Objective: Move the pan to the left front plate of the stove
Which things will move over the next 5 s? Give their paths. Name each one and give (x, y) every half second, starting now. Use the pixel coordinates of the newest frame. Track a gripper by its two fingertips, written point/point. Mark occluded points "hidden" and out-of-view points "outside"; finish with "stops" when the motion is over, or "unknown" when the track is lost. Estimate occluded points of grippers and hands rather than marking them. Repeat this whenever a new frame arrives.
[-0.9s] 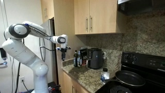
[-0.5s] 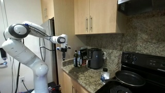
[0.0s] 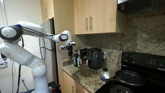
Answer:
gripper: (71, 59)/(72, 57) (74, 60)/(75, 59) (82, 64)/(85, 62) (86, 69)/(86, 66) (91, 72)/(91, 69) (98, 79)/(97, 76) (102, 79)/(101, 75) (109, 83)/(106, 80) (108, 84)/(106, 80) (108, 84)/(106, 80) (108, 85)/(107, 81)

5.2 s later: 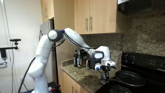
black frying pan with metal handle: (129, 79) (133, 83) (128, 84) (125, 85) (123, 86) (122, 88) (122, 89) (123, 89) (123, 87) (123, 88) (122, 88)
gripper: (108, 84)/(107, 82) (103, 81)/(102, 80) (97, 81)/(97, 80) (92, 80)/(92, 79) (85, 80)/(86, 79) (85, 79)/(86, 78) (88, 83)/(89, 82) (90, 79)/(90, 78) (89, 81)/(89, 80) (86, 86)/(86, 85) (86, 84)/(87, 83)

